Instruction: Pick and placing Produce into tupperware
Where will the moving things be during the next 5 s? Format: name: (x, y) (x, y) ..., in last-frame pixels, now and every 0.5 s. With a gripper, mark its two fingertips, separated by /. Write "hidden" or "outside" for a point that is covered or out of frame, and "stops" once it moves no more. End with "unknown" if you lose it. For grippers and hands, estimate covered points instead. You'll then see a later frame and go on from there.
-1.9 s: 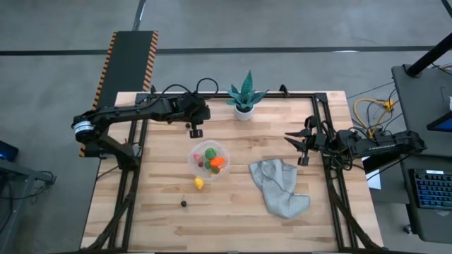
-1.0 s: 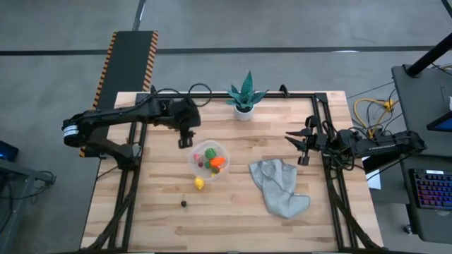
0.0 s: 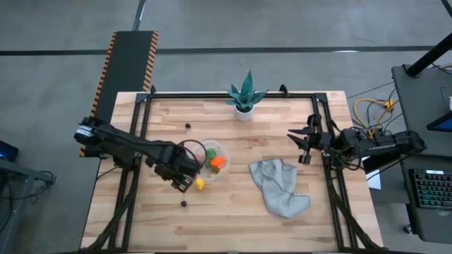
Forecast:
robot's left gripper: (169, 178)/(176, 184) (178, 183)/(187, 185) (188, 201)/(197, 203) (180, 203)/(190, 203) (180, 204)/(189, 204) (181, 206)/(191, 205) (183, 206)/(189, 206) (184, 206)/(187, 206) (181, 207)/(185, 207) (181, 200)/(185, 201) (189, 179)/(192, 180)

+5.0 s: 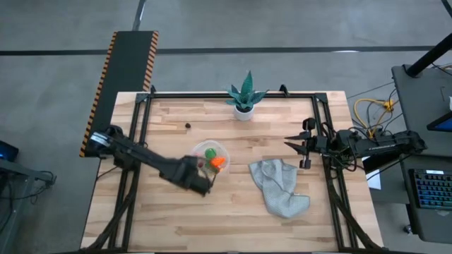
robot's left gripper: (189, 179)/(192, 180) (197, 161)/(200, 163) (199, 159)/(202, 161) (198, 158)/(204, 161) (201, 169)/(207, 172) (198, 183)/(205, 184) (195, 186)/(203, 189) (197, 187)/(204, 190) (195, 188)/(205, 194) (196, 180)/(211, 183) (195, 185)/(210, 187)

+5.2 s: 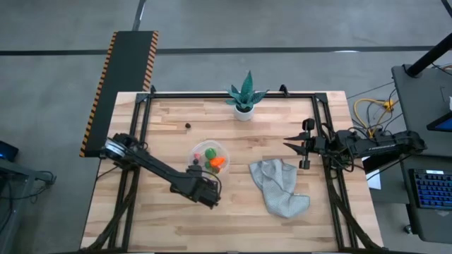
robot's left gripper: (194, 185)/(209, 187) (194, 183)/(209, 184) (193, 183)/(207, 184) (197, 183)/(207, 184) (200, 187)/(208, 188) (203, 184)/(212, 186) (196, 165)/(204, 168) (196, 159)/(204, 162) stops

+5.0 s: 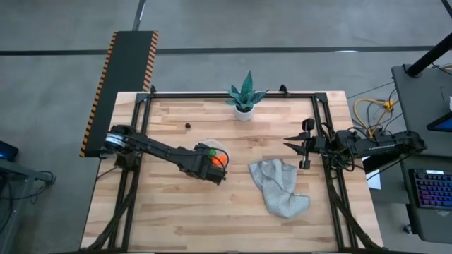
robot's left gripper: (195, 157)/(206, 163) (176, 124)/(188, 130) (184, 103)/(192, 112) (184, 121)/(182, 133) (190, 117)/(187, 128) (193, 120)/(190, 128) (192, 119)/(189, 129) (192, 119)/(190, 130) (191, 120)/(187, 130) (191, 121)/(188, 131) (191, 125)/(189, 130)

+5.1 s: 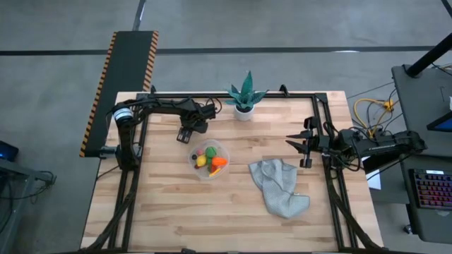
robot's left gripper: (191, 125)/(189, 130) (193, 124)/(192, 127) (193, 122)/(192, 125) (196, 130)/(196, 133) (204, 155)/(204, 158) (206, 162)/(205, 165) (206, 162)/(205, 167) (221, 158)/(220, 169) (223, 151)/(222, 155) (175, 140)/(175, 140) (163, 141)/(163, 141)

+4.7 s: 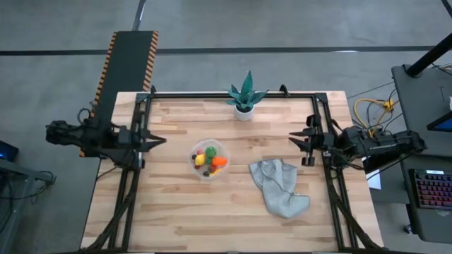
robot's left gripper: (169, 141)/(169, 141) (166, 141)/(166, 141) (172, 147)/(172, 147) (177, 145)/(177, 145) (179, 144)/(179, 144) (179, 143)/(179, 143) (179, 144)/(179, 144) (179, 144)/(179, 144) (180, 144)/(180, 144) (180, 151)/(180, 151) (180, 154)/(180, 154)
robot's right gripper: (288, 137)/(289, 134) (291, 134)/(291, 131) (290, 135)/(290, 132) (289, 136)/(289, 133) (287, 138)/(287, 135) (285, 144)/(285, 142) (287, 141)/(287, 140) (289, 143)/(289, 142) (289, 148)/(289, 147) stops

